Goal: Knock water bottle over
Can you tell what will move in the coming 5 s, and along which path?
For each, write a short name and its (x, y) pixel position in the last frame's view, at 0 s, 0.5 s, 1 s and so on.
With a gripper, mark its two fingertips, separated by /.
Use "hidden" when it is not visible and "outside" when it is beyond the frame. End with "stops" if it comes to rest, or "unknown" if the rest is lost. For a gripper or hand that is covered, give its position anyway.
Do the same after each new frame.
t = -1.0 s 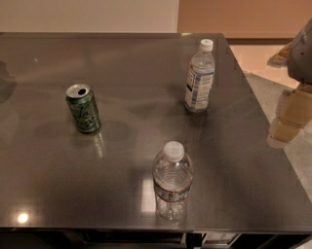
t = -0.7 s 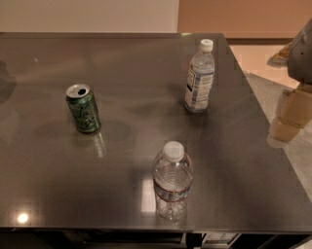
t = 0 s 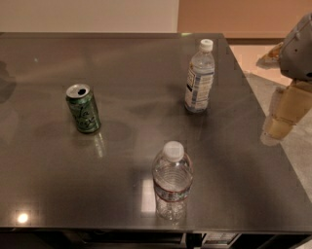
clear water bottle with red-edged label: (173, 181) (173, 181) (173, 181) (173, 181) (173, 181) (173, 181) (173, 181) (173, 181) (173, 181) (175, 171) (178, 161)
robot gripper: (257, 64)/(267, 143) (244, 76)/(259, 156) (227, 92)/(249, 179) (214, 106)/(234, 202) (204, 114)/(220, 216) (194, 115)/(208, 223) (185, 115)/(197, 229) (177, 120)/(190, 239) (170, 125)/(184, 247) (171, 124)/(178, 216) (173, 123)/(172, 186)

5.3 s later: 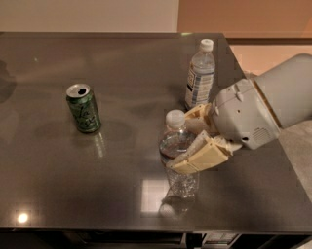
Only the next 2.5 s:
clear water bottle with red-edged label: (179, 155) (185, 149) (190, 143) (193, 140) (191, 142) (189, 143)
robot gripper: (175, 123)/(168, 166) (176, 124)/(174, 161) (177, 126)/(180, 156) (178, 129)/(184, 154) (178, 132)/(181, 157) (177, 136)/(179, 160)

